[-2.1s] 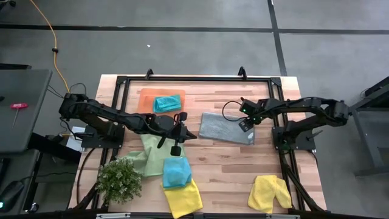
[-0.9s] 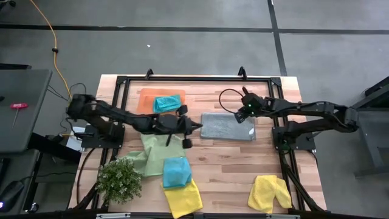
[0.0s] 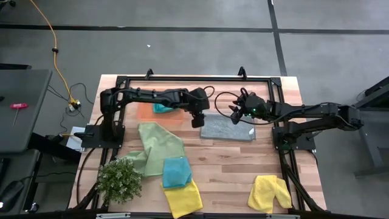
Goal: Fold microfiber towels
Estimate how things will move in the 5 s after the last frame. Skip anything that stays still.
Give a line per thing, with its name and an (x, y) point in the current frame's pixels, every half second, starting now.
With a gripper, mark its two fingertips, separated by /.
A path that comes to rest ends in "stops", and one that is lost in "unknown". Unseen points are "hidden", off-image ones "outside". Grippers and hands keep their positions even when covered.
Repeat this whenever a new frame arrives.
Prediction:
gray microfiber towel: (228, 127) (228, 127) (228, 127) (228, 127) (228, 127) (228, 127) (227, 129) (218, 135) (210, 143) stops
robot's left gripper: (204, 108)/(205, 116) (203, 108)/(205, 115) (201, 109)/(202, 116) (202, 104)/(205, 112) (193, 120)/(193, 120) (187, 121)/(187, 121) stops
robot's right gripper: (229, 106)/(233, 102) (228, 105)/(232, 102) (228, 105)/(232, 102) (230, 110)/(233, 107) (230, 118)/(231, 117) (226, 126)/(226, 126) (224, 129)/(224, 129) (213, 138)/(213, 138) (208, 143)/(208, 143) (228, 137)/(228, 137) (227, 137)/(227, 137)

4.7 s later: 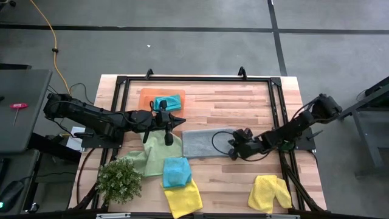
gray microfiber towel: (210, 143) (211, 143) (214, 143) (216, 143) stops
robot's left gripper: (186, 120)/(186, 120) (186, 120)/(186, 120) (186, 121)/(186, 121) (193, 115)/(193, 117) (194, 124)/(193, 132) (193, 126)/(193, 135) (193, 129)/(192, 135) (192, 131)/(192, 132) (192, 134)/(192, 135) (193, 132)/(193, 135) (196, 128)/(195, 133)
robot's right gripper: (228, 142)/(228, 142) (231, 137)/(231, 137) (238, 140)/(238, 140) (238, 134)/(238, 134) (239, 130)/(239, 130) (239, 130)/(239, 130) (243, 133)/(243, 133) (242, 134)/(245, 130) (240, 135)/(244, 129) (241, 133)/(243, 130) (242, 131)/(242, 131)

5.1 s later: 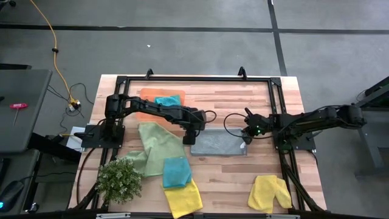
gray microfiber towel: (219, 142) (219, 142) (216, 138) (216, 132) (217, 135) (217, 138) stops
robot's left gripper: (195, 128)/(195, 133) (193, 128)/(193, 130) (191, 125)/(191, 125) (194, 119)/(194, 119) (190, 124)/(190, 124) (190, 130)/(190, 130) (190, 134)/(190, 134) (190, 138)/(189, 139) (184, 130)/(183, 137) (188, 127)/(189, 134) (191, 131)/(192, 138)
robot's right gripper: (242, 132)/(242, 132) (242, 132)/(242, 132) (240, 127)/(240, 127) (240, 126)/(240, 126) (241, 134)/(241, 134) (242, 139)/(242, 139) (241, 146)/(241, 146) (240, 150)/(240, 150) (243, 145)/(245, 140) (246, 148)/(251, 142) (245, 145)/(250, 143)

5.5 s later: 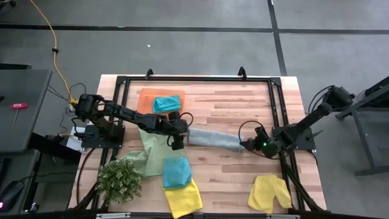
gray microfiber towel: (216, 139) (214, 139) (213, 139) (213, 139) (213, 139) (213, 139) (214, 139) (218, 138) (225, 137) (229, 134) (225, 133)
robot's left gripper: (185, 129)/(186, 135) (180, 129)/(181, 136) (185, 134)/(185, 136) (189, 140)/(189, 140) (188, 135)/(188, 135) (188, 135)/(188, 135) (189, 134)/(189, 134) (191, 132)/(191, 132) (191, 130)/(191, 132) (195, 129)/(195, 132) (198, 127)/(198, 130)
robot's right gripper: (239, 143)/(243, 143) (237, 145)/(241, 145) (236, 146)/(240, 145) (236, 146)/(240, 145) (236, 146)/(240, 145) (236, 145)/(240, 144) (237, 145)/(238, 144) (241, 143)/(241, 143) (251, 137)/(251, 137) (251, 130)/(251, 130) (241, 122)/(241, 122)

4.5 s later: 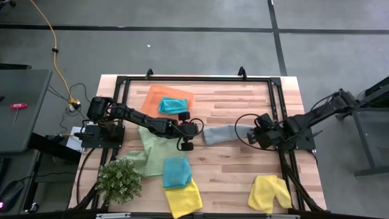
gray microfiber towel: (229, 134) (225, 133) (221, 132) (217, 131) stops
robot's right gripper: (251, 130)/(251, 130) (241, 122)/(241, 122) (226, 123)/(226, 123) (214, 128)/(214, 128) (207, 132)/(207, 132) (202, 134)/(204, 131) (206, 134)/(209, 129) (206, 135)/(209, 130) (221, 135)/(224, 129) (228, 135)/(232, 128) (224, 131)/(229, 125)

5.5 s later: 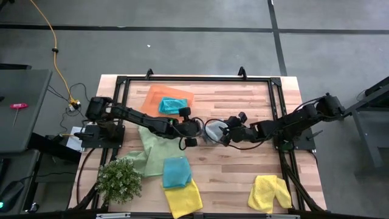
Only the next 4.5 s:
robot's left gripper: (198, 123)/(198, 123) (191, 122)/(191, 122) (194, 124)/(194, 124) (200, 127)/(200, 127) (198, 130)/(198, 130) (198, 130)/(198, 130) (197, 127)/(197, 127) (189, 116)/(189, 116) (183, 114)/(183, 114) (184, 112)/(184, 112)
robot's right gripper: (219, 127)/(223, 122) (216, 128)/(220, 122) (209, 137)/(211, 131) (211, 140)/(213, 133) (214, 147)/(216, 140) (213, 143)/(215, 136) (208, 138)/(211, 131) (208, 136)/(211, 130) (208, 136)/(209, 132) (209, 137)/(210, 135)

